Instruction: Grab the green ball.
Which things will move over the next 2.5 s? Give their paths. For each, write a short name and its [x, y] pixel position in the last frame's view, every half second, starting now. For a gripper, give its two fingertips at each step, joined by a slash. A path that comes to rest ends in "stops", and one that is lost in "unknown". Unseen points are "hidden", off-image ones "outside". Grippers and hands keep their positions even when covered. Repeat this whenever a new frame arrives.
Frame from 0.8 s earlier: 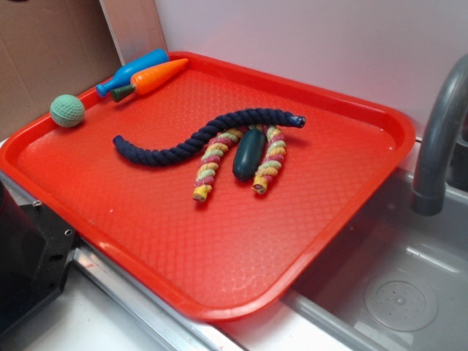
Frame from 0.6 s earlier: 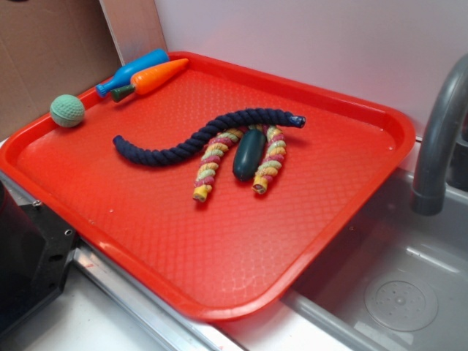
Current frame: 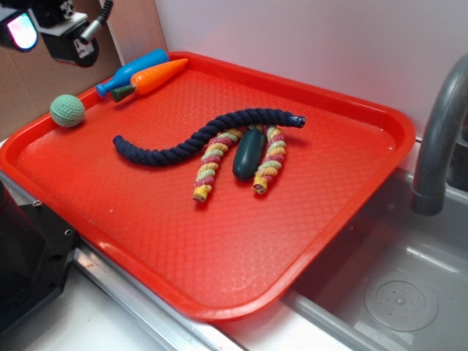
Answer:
black robot gripper: [26, 50]/[79, 66] [12, 57]/[69, 50] [19, 69]/[71, 58] [26, 78]/[74, 66] [38, 100]/[81, 88] [52, 120]/[89, 110]

